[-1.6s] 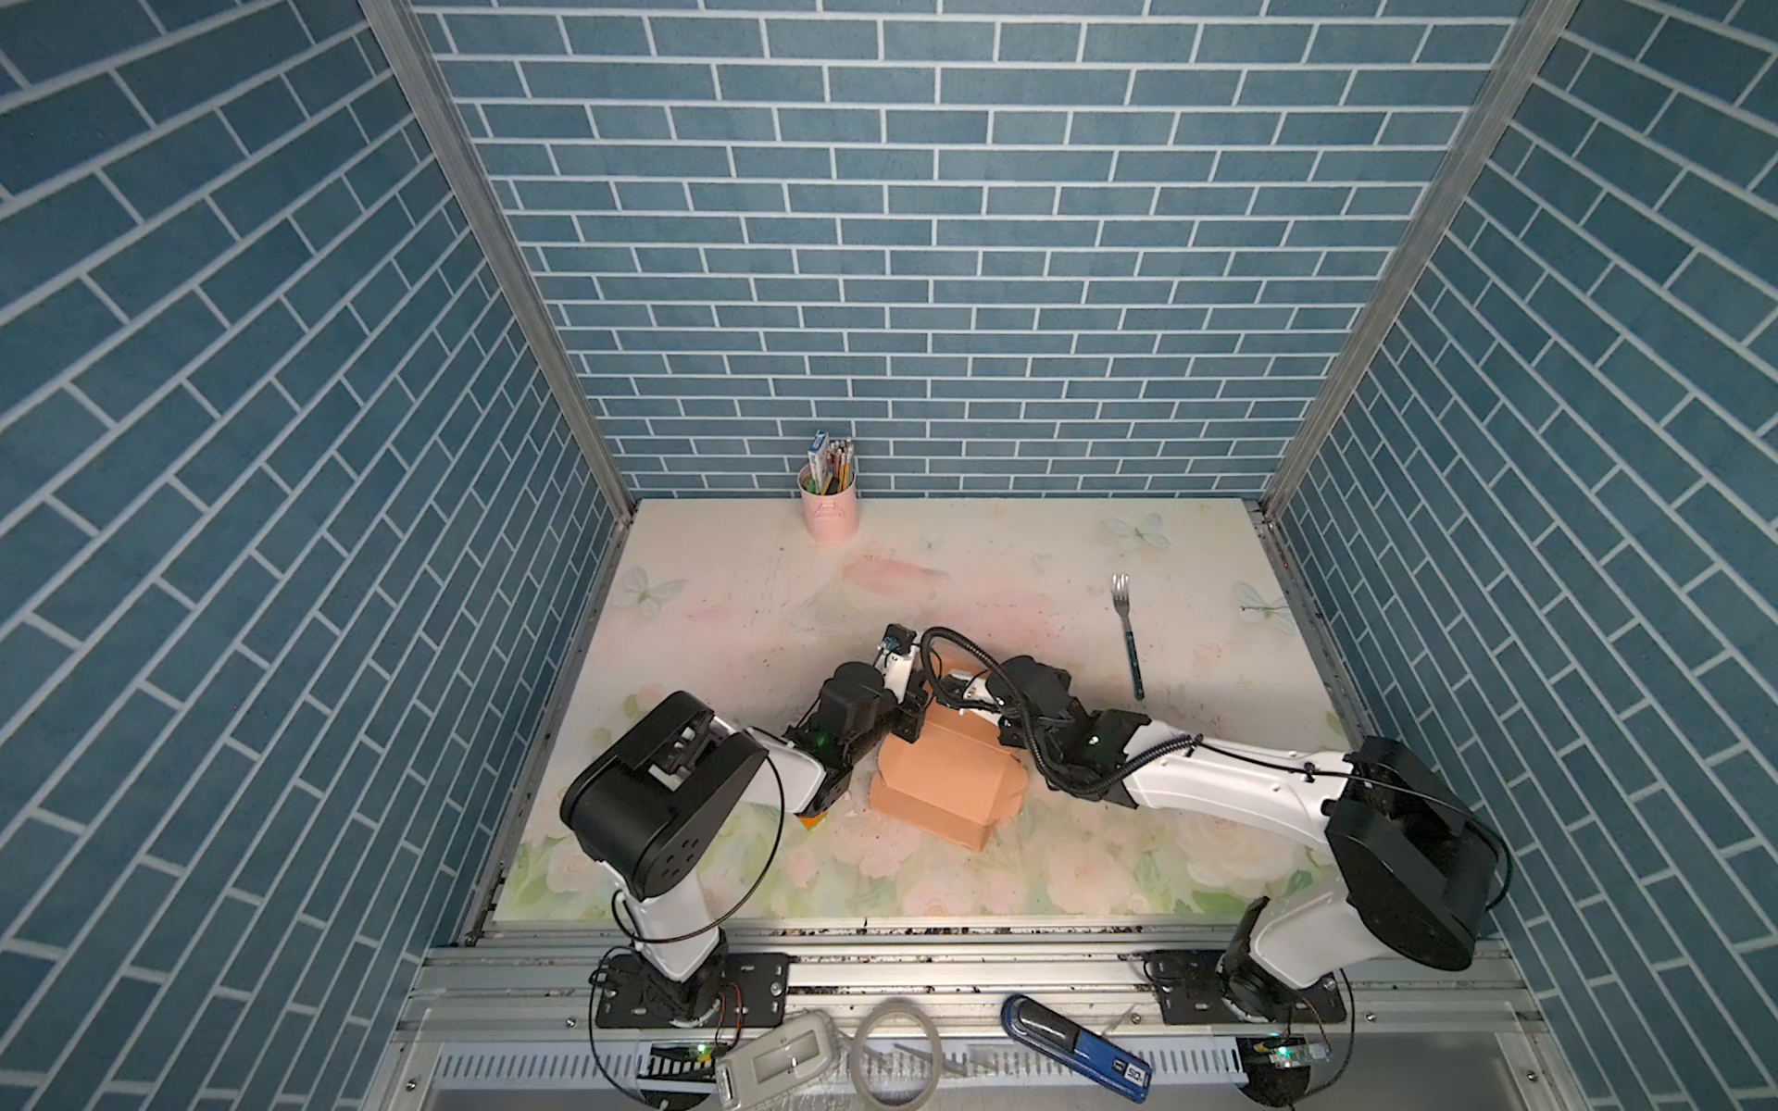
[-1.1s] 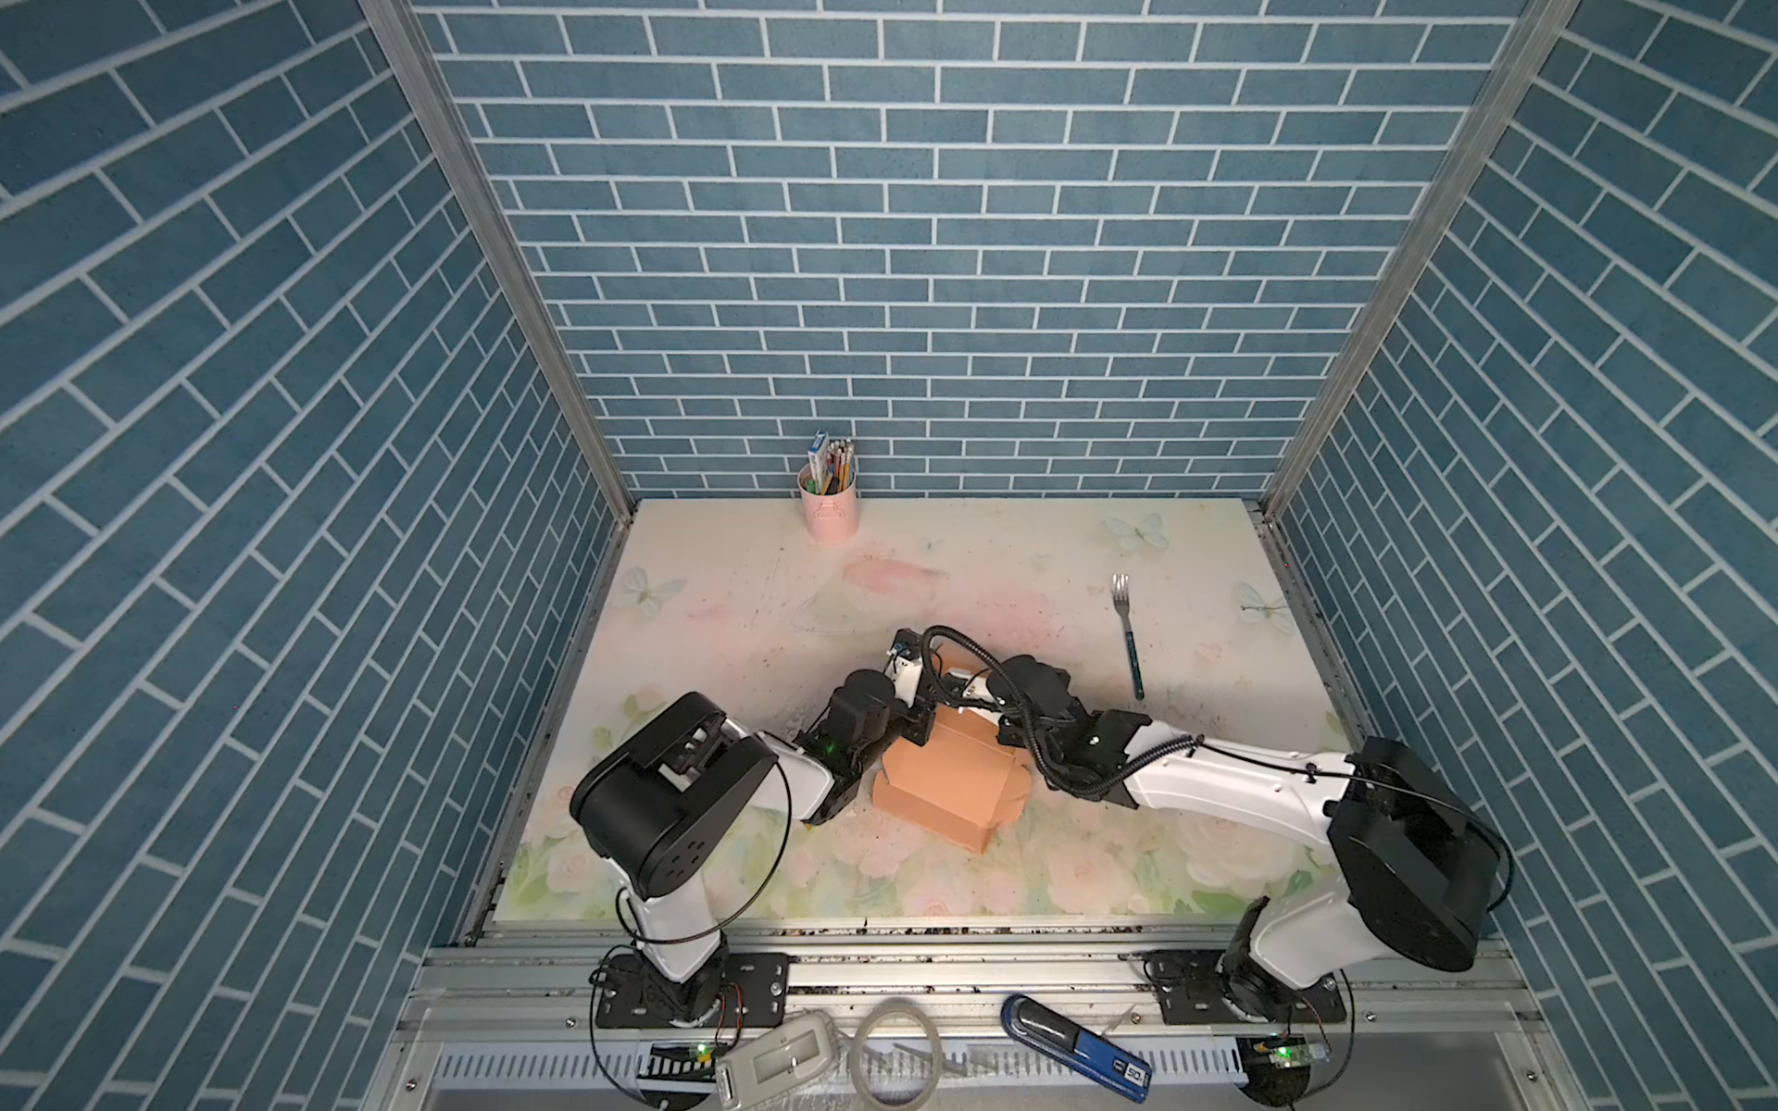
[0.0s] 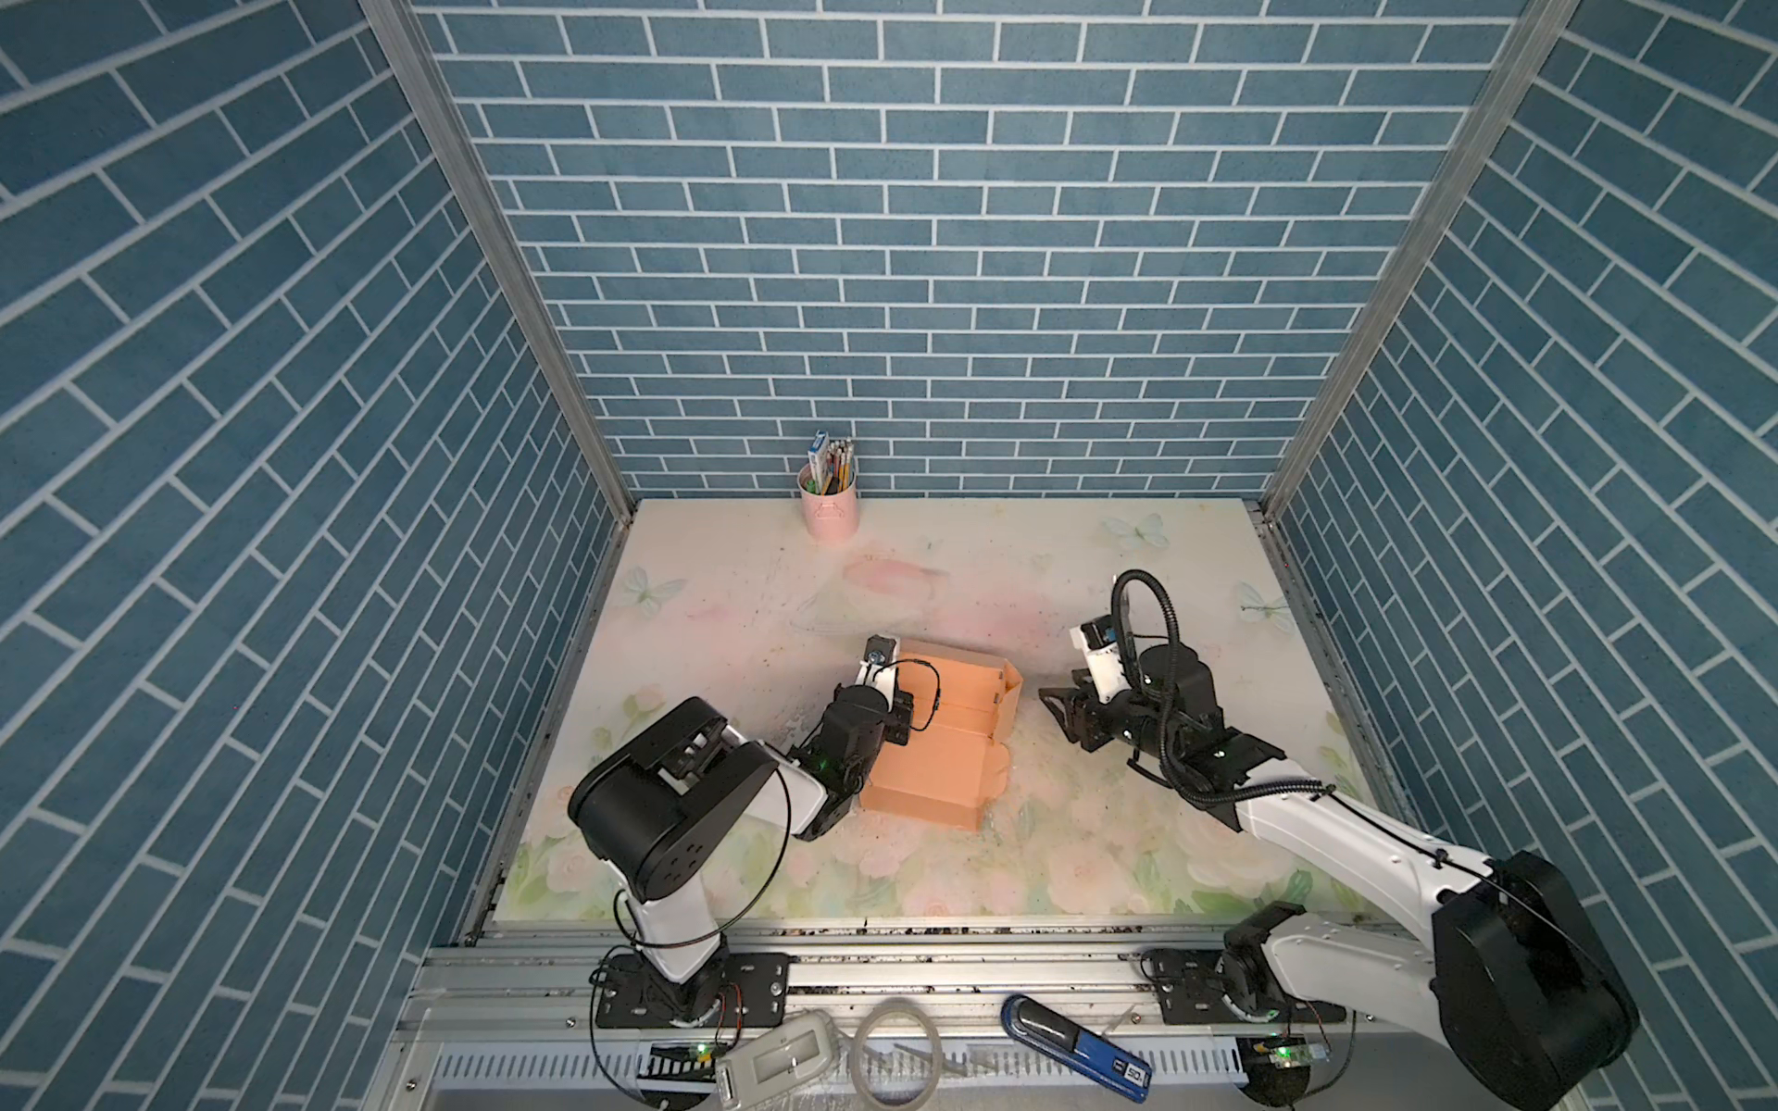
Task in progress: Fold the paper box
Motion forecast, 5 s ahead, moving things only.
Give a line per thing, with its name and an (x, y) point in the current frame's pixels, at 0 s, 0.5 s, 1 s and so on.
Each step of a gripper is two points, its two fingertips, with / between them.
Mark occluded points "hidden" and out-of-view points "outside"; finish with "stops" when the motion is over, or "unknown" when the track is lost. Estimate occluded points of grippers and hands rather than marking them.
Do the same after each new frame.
peach paper box: (939, 736) (938, 735) (936, 733) (944, 730) (952, 726) (966, 740) (983, 778) (983, 792) stops
robot's left gripper: (894, 672)/(897, 672) (894, 671)/(897, 672) (894, 671)/(897, 672) (894, 670)/(897, 671) (897, 670)/(900, 670) (901, 676)/(909, 678) (910, 684)/(924, 689) (913, 702)/(924, 705) (911, 714)/(933, 719) (913, 718)/(922, 719) (913, 711)/(917, 712)
robot's right gripper: (1041, 692)/(1071, 676) (1015, 708)/(1037, 694) (991, 706)/(1009, 692) (985, 690)/(1006, 678) (1001, 670)/(1010, 667) (1012, 664)/(1014, 663) (1025, 693)/(1027, 693) (1027, 710)/(1029, 710) stops

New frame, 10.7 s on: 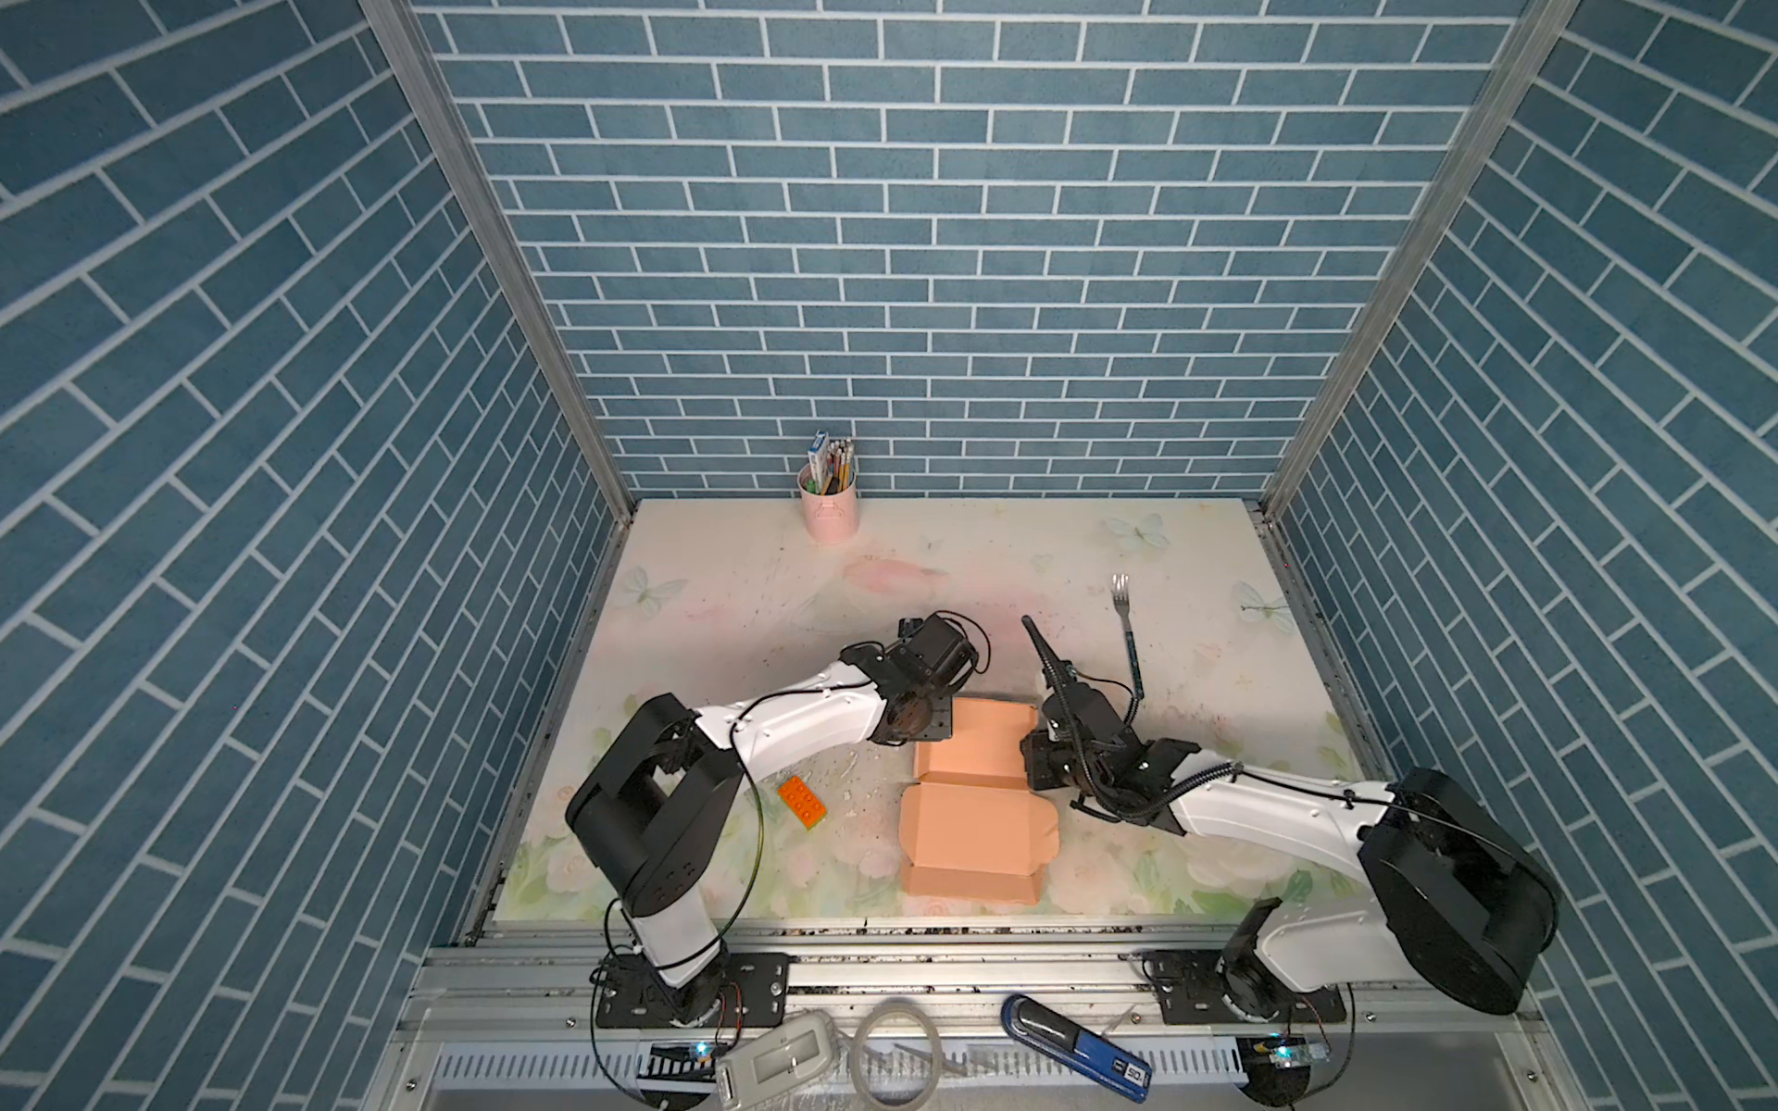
peach paper box: (978, 797) (986, 799) (992, 803) (991, 801) (987, 790) (984, 781) (981, 778) (981, 775) (986, 772) (989, 767) (976, 755)
robot's left gripper: (910, 719)/(932, 719) (909, 725)/(940, 726) (910, 728)/(937, 728) (918, 736)/(926, 736) (922, 724)/(925, 724) (925, 717)/(928, 717) (925, 712)/(928, 712) (929, 705)/(931, 705) (913, 721)/(947, 729) (898, 706)/(949, 710) (863, 695)/(912, 693)
robot's right gripper: (1023, 746)/(1035, 745) (1023, 740)/(1031, 740) (1023, 740)/(1030, 740) (1023, 740)/(1029, 740) (1025, 740)/(1030, 740) (1029, 737)/(1033, 738) (1032, 734)/(1034, 734) (1032, 733)/(1035, 734) (1035, 731)/(1037, 731) (1033, 731)/(1036, 731) (1005, 709)/(1008, 709)

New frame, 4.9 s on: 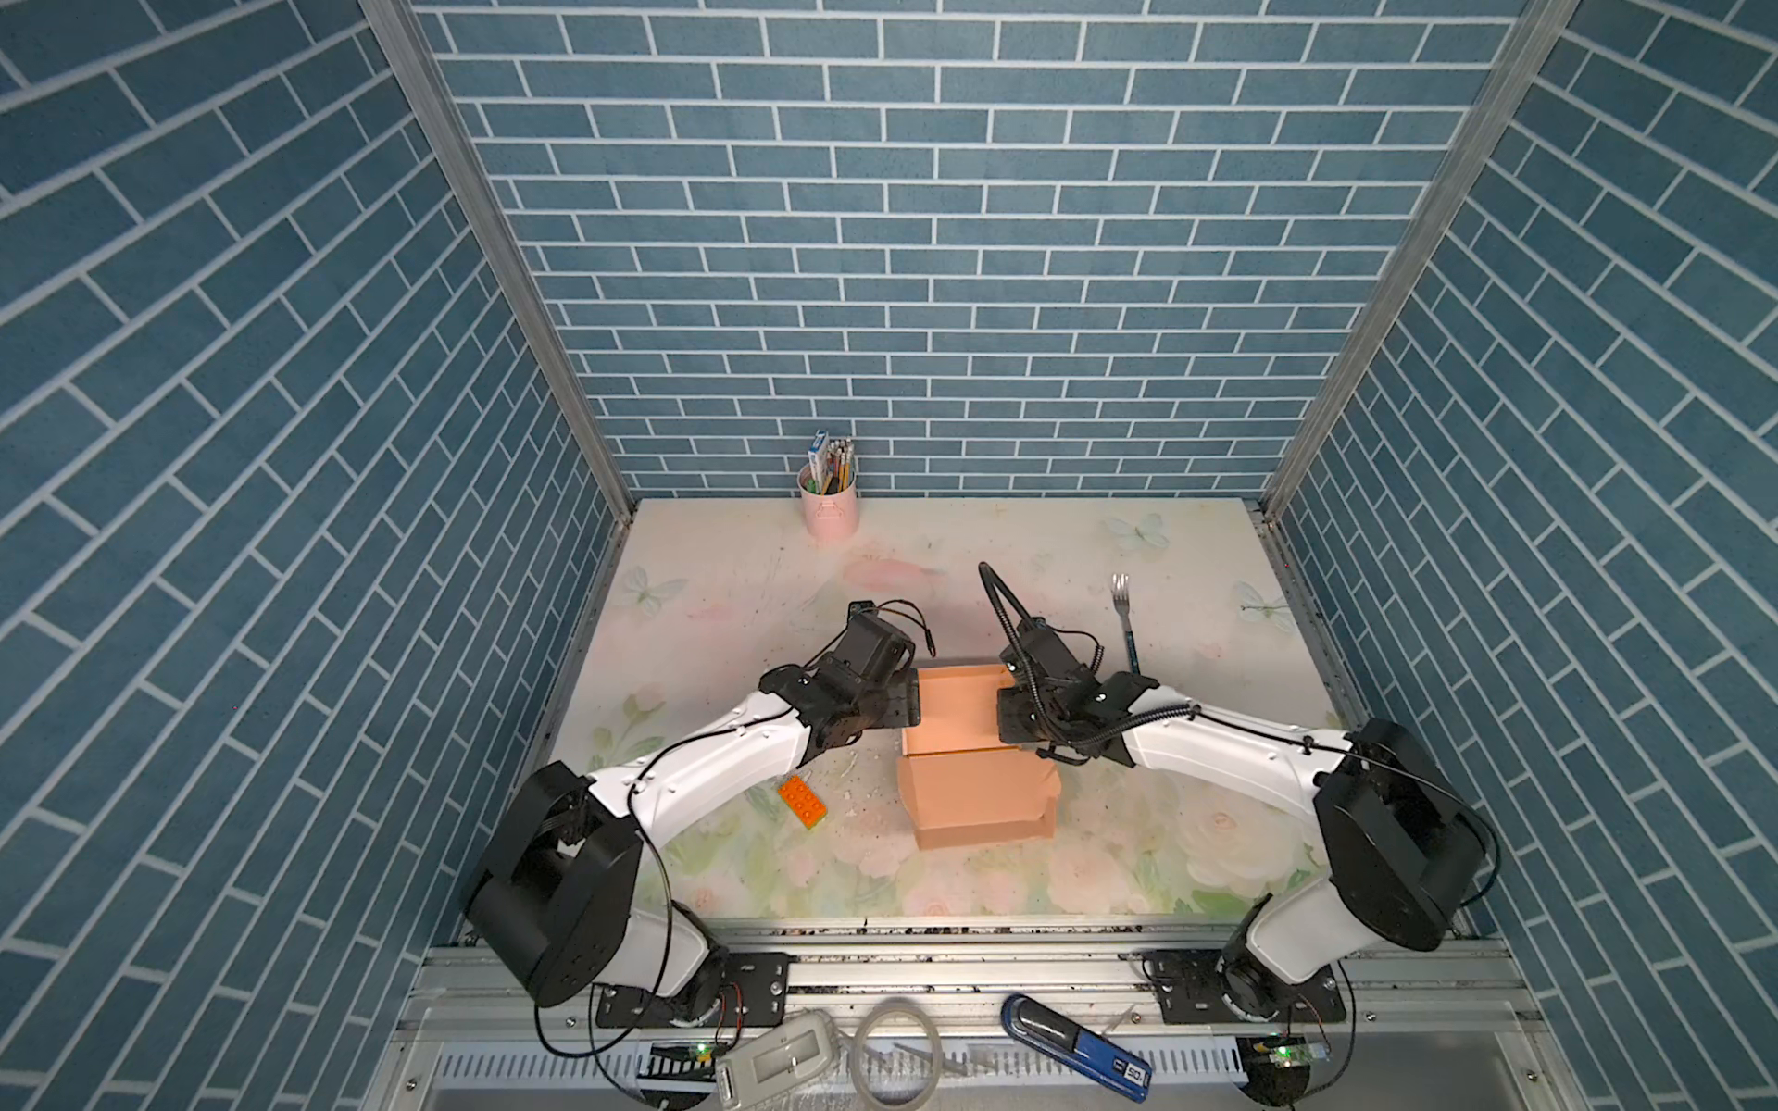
robot's left gripper: (865, 695)/(915, 693) (857, 701)/(906, 701) (853, 705)/(902, 705) (848, 708)/(898, 712) (872, 688)/(918, 704) (891, 692)/(930, 715) (903, 695)/(926, 707) (903, 698)/(917, 704) (882, 720)/(894, 724) (879, 722)/(893, 725) (871, 701)/(904, 707)
robot's right gripper: (1010, 710)/(1013, 710) (997, 709)/(999, 708) (988, 707)/(990, 705) (967, 688)/(989, 677) (977, 643)/(1005, 632) (1049, 644)/(1079, 641) (1069, 694)/(1100, 696) (1067, 694)/(1098, 696) (1064, 695)/(1094, 697) (1052, 705)/(1082, 709) (1050, 719)/(1062, 721)

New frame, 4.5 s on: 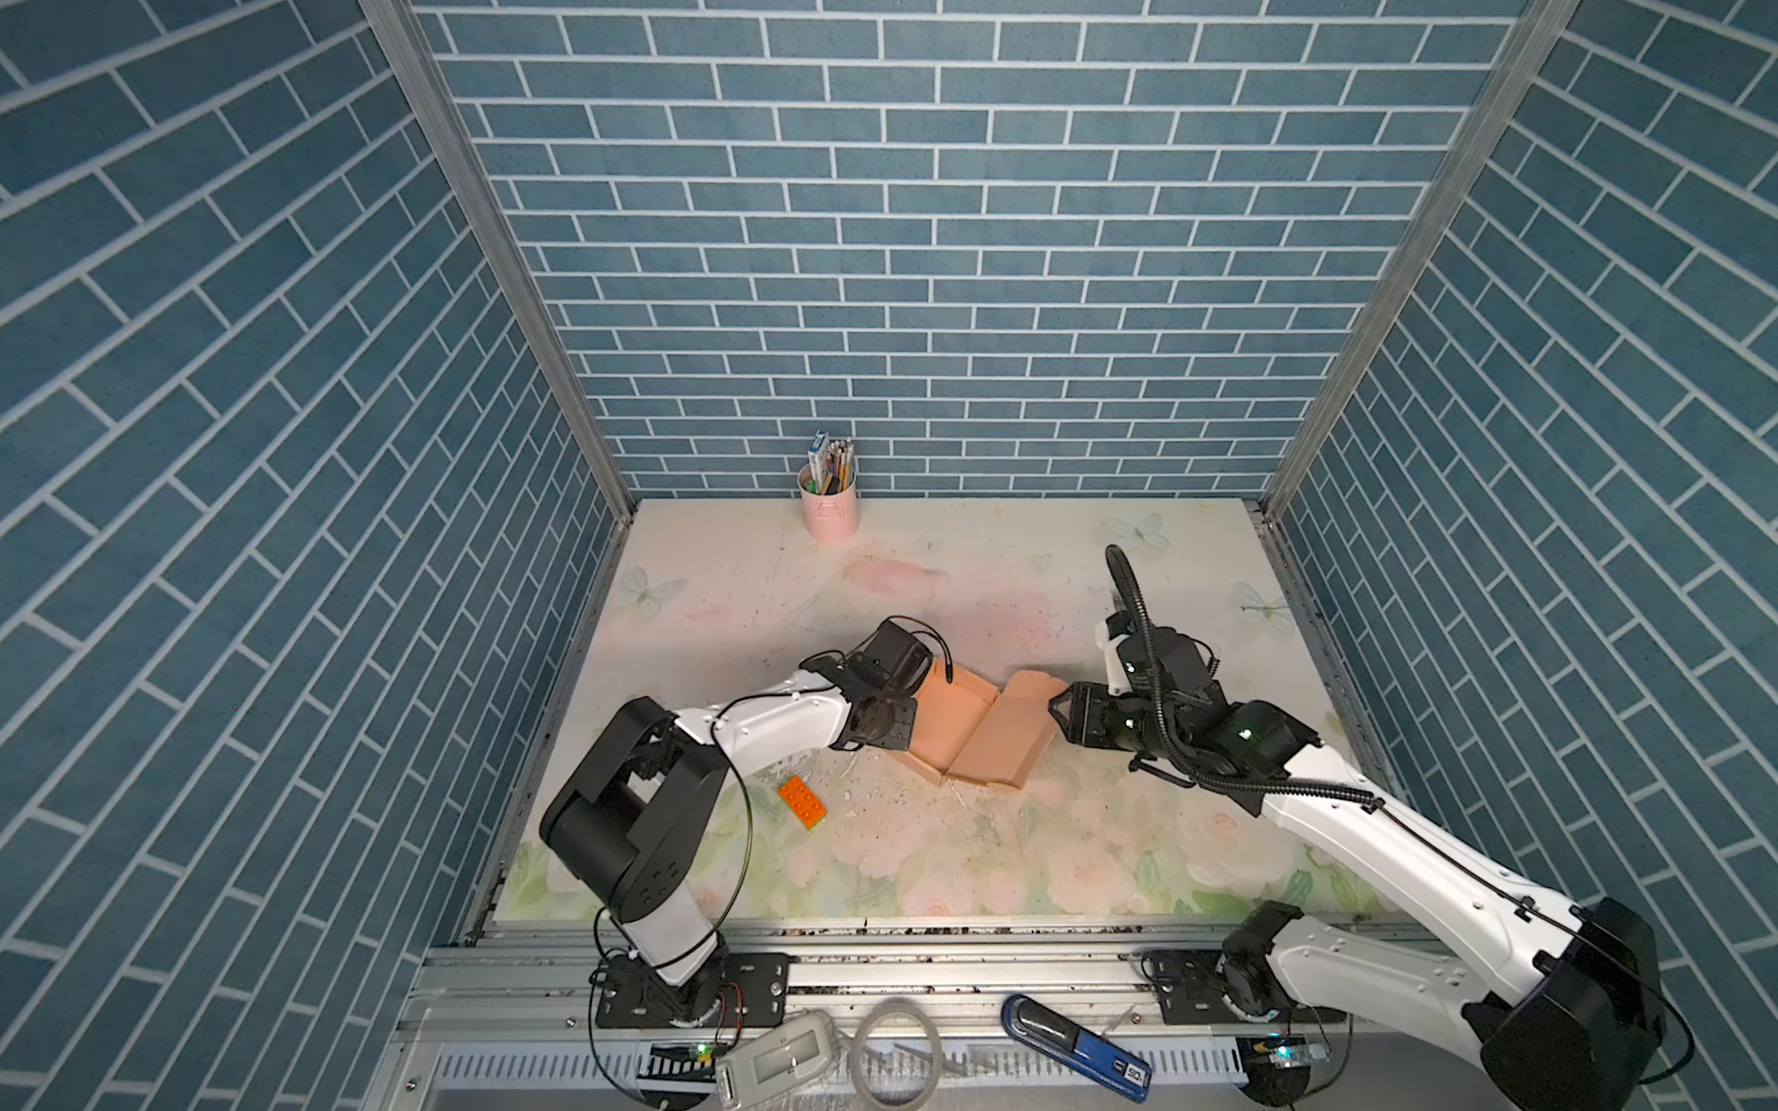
small orange block: (803, 800) (803, 800) (803, 800) (803, 800) (803, 800) (803, 800) (803, 800) (803, 800) hidden hidden (910, 740)
robot's left gripper: (878, 723)/(893, 726) (869, 698)/(905, 705) (842, 698)/(892, 704) (811, 738)/(865, 736) (781, 770)/(830, 744) (771, 807)/(811, 773) (784, 812)/(820, 782) (791, 811)/(818, 789) (785, 802)/(804, 787) (841, 745)/(863, 736) (907, 739)/(929, 735)
robot's right gripper: (1051, 706)/(1081, 709) (1050, 719)/(1062, 721) (1047, 703)/(1050, 704) (1045, 662)/(1045, 662) stops

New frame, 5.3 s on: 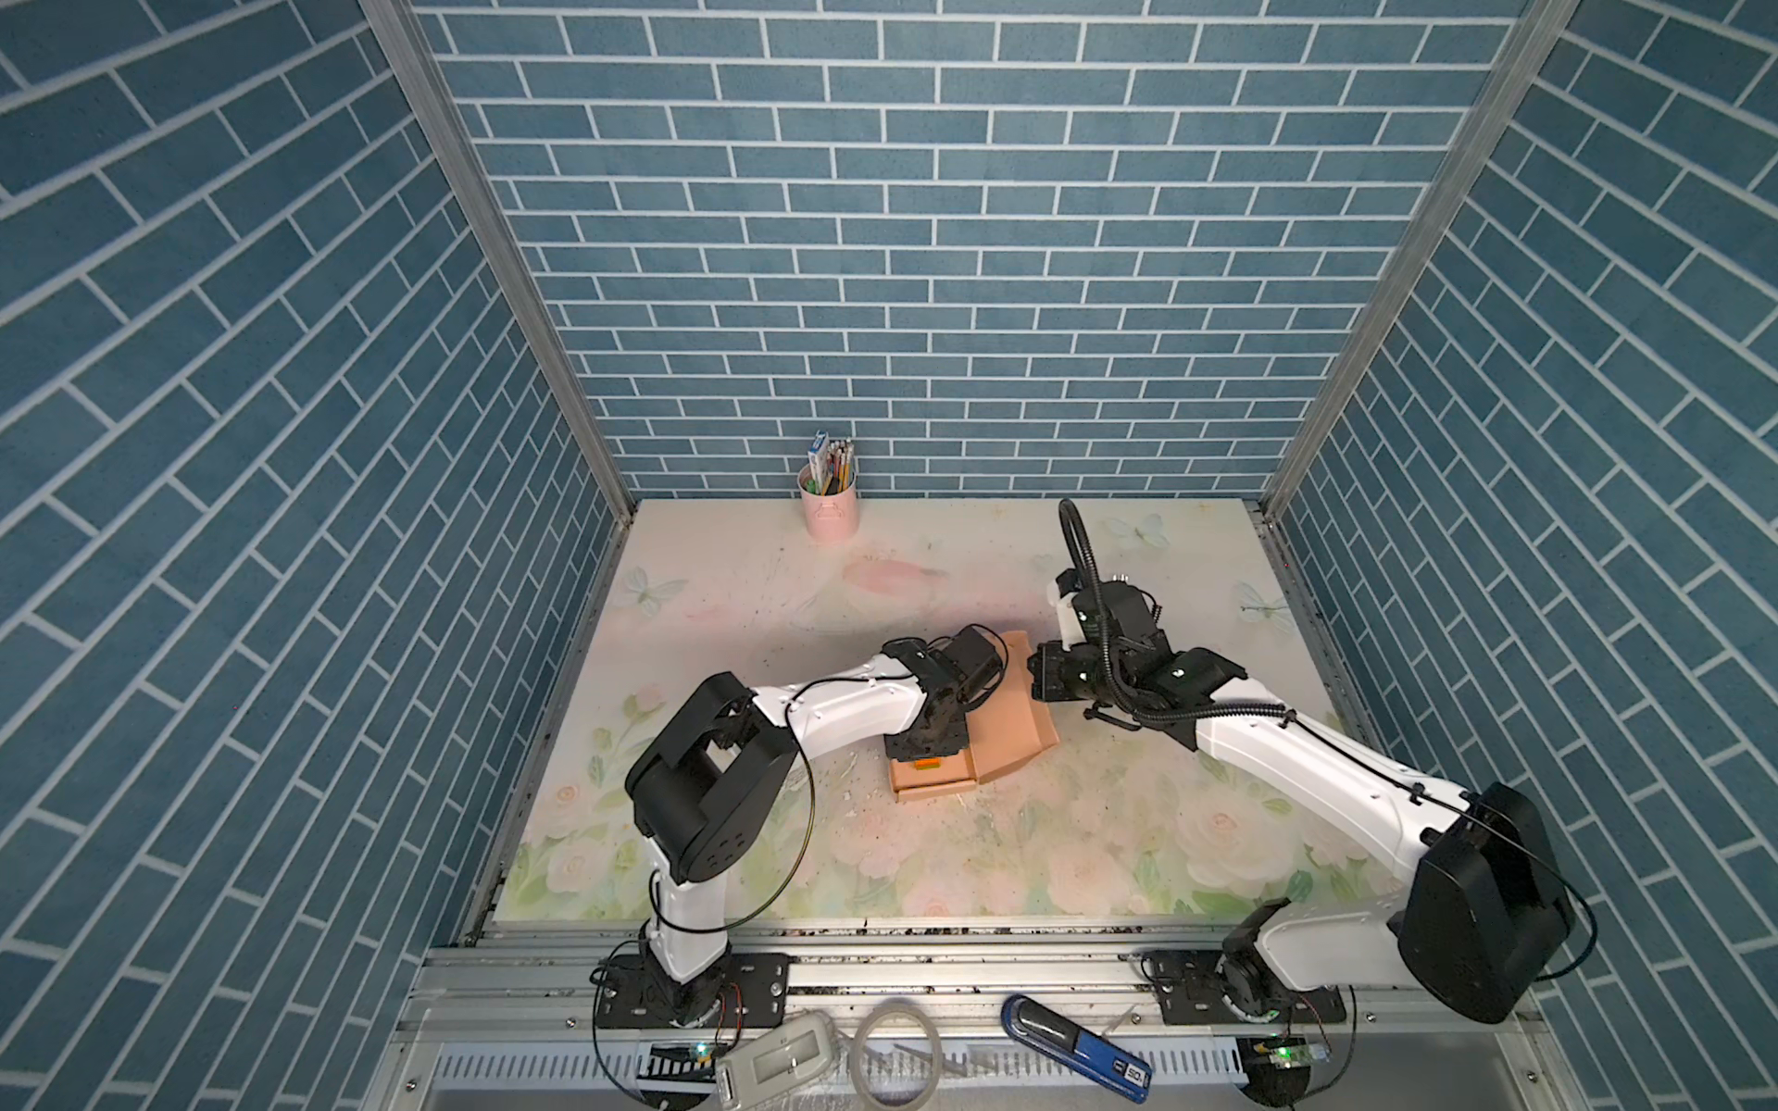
peach paper box: (972, 719) (970, 722) (973, 715) (964, 703) (940, 683) (952, 684) (978, 689) (999, 688) (1028, 683) stops
small orange block: (925, 747) (928, 747) (935, 742) (931, 734) (914, 722) (919, 723) (947, 742) (972, 744) (1000, 744) stops
robot's left gripper: (916, 746)/(937, 743) (908, 740)/(942, 737) (896, 712)/(944, 710) (836, 686)/(883, 676) (845, 694)/(888, 685) (853, 719)/(895, 711) (895, 750)/(937, 746) (934, 772)/(977, 765) (972, 776)/(1014, 769) (974, 777)/(1018, 770) (937, 765)/(995, 762)
robot's right gripper: (1031, 662)/(1031, 662) (1030, 668)/(1031, 668) (1031, 671)/(1032, 671) (1008, 629)/(1008, 629) (968, 605)/(972, 602) (980, 603)/(1004, 593) (1058, 659)/(1088, 659) (1077, 666)/(1112, 670) (1076, 689)/(1111, 695) (1079, 705)/(1105, 712) (1081, 700)/(1084, 700)

